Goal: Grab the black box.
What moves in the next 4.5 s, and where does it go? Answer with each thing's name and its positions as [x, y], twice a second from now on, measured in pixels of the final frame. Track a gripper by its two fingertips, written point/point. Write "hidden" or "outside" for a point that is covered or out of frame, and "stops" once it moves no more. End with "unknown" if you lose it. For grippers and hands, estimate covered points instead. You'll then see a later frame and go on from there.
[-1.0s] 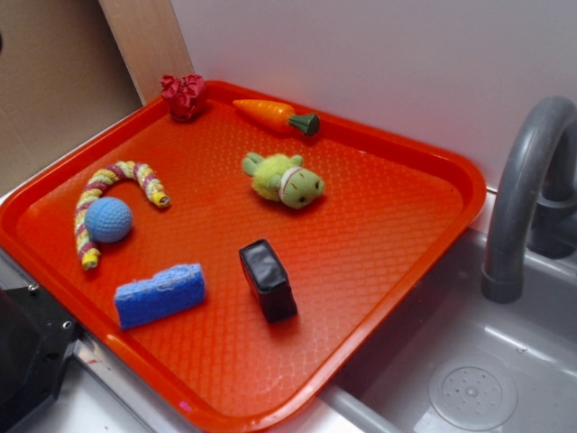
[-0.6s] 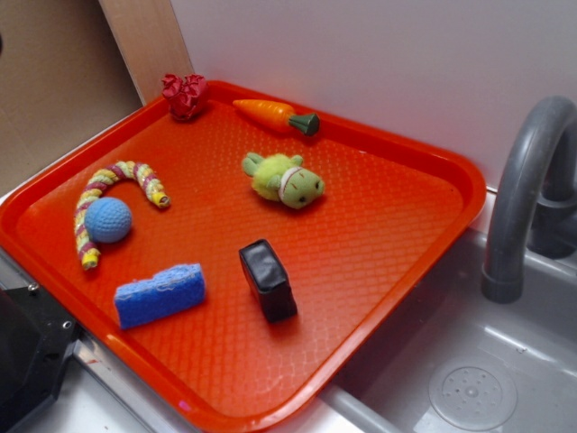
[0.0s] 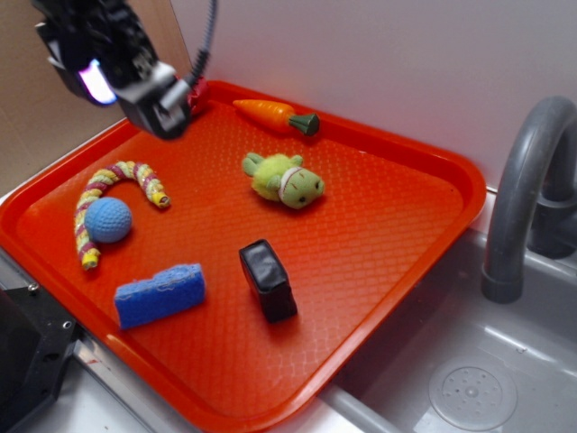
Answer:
black box: [268, 281] [268, 281] [268, 281] [268, 281] [268, 281] [268, 281] [260, 232] [252, 183] hidden hidden
robot gripper: [144, 124]/[104, 101] [192, 245]/[148, 188] [215, 292]/[169, 227] [225, 261]/[231, 188] [229, 256]/[273, 190] [226, 291]/[286, 255] [233, 256]/[281, 228] [241, 214]/[273, 188] outside outside

